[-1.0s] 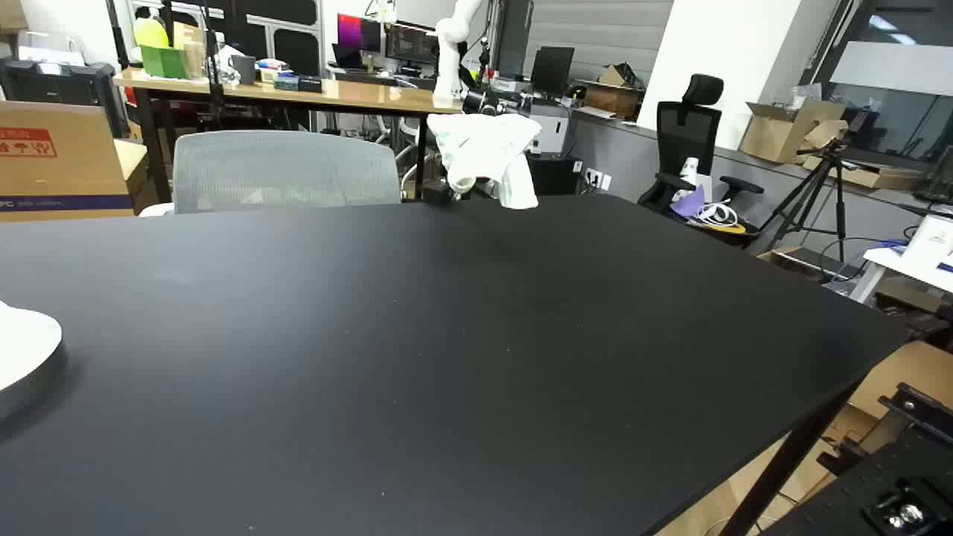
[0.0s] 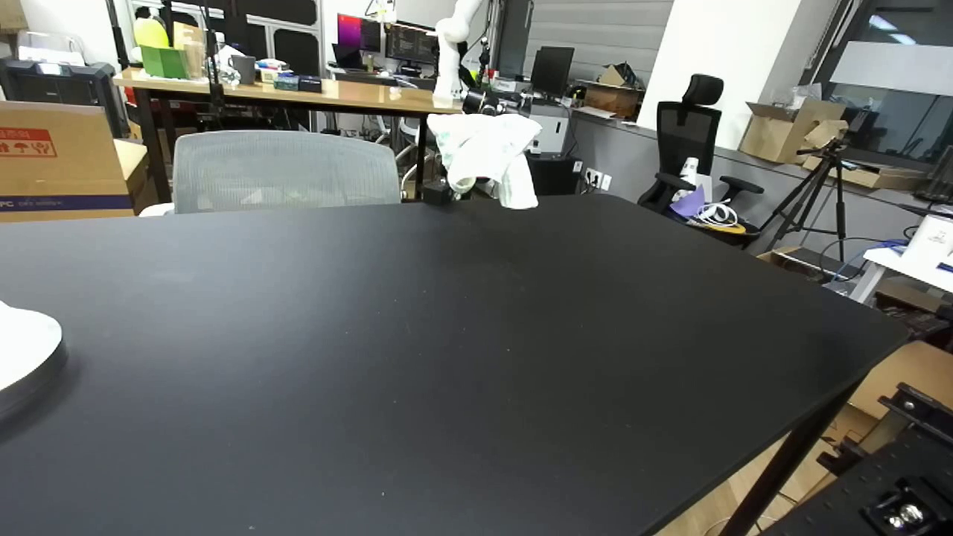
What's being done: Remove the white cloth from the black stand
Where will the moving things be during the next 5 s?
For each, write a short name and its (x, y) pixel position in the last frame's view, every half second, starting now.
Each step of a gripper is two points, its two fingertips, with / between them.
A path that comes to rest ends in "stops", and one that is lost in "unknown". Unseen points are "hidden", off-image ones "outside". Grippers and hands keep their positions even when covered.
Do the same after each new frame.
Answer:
white cloth with green pattern: (485, 156) (485, 156) (485, 156) (484, 156) (481, 156) (479, 156) (477, 157) (476, 158) (474, 158) (474, 168) (486, 258)
gripper: outside (714, 27)/(683, 35) (614, 98)/(589, 114) (558, 130)/(539, 150) (537, 127)/(520, 149) (527, 128)/(513, 150) (521, 147)/(515, 157) (518, 153)/(518, 153) (506, 153)/(505, 153) (501, 145)/(501, 146) (516, 161)/(516, 161)

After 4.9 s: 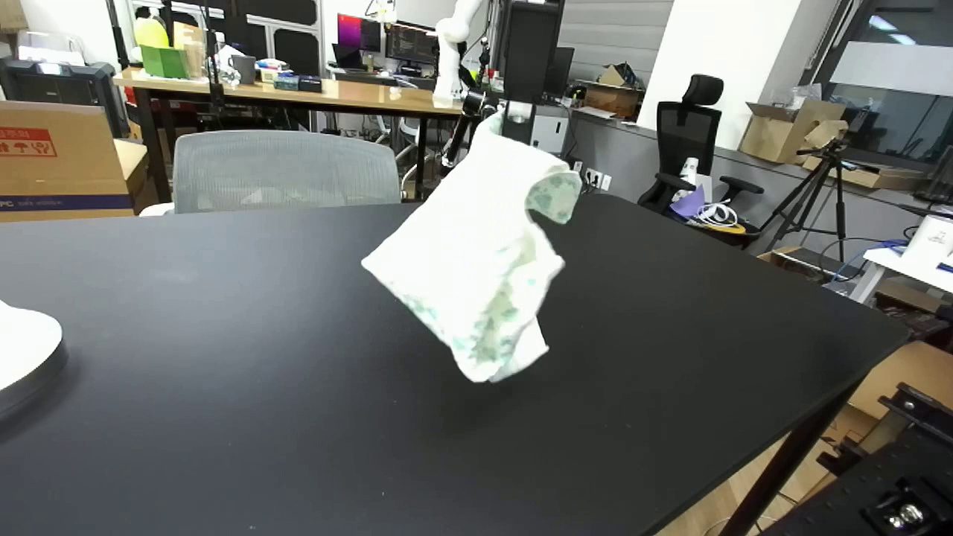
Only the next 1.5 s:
white cloth with green pattern: (476, 253) (511, 270) (551, 294) (545, 300)
gripper: (512, 153)/(512, 153) (541, 188)/(541, 188) (579, 221)/(578, 221) (555, 228)/(554, 228)

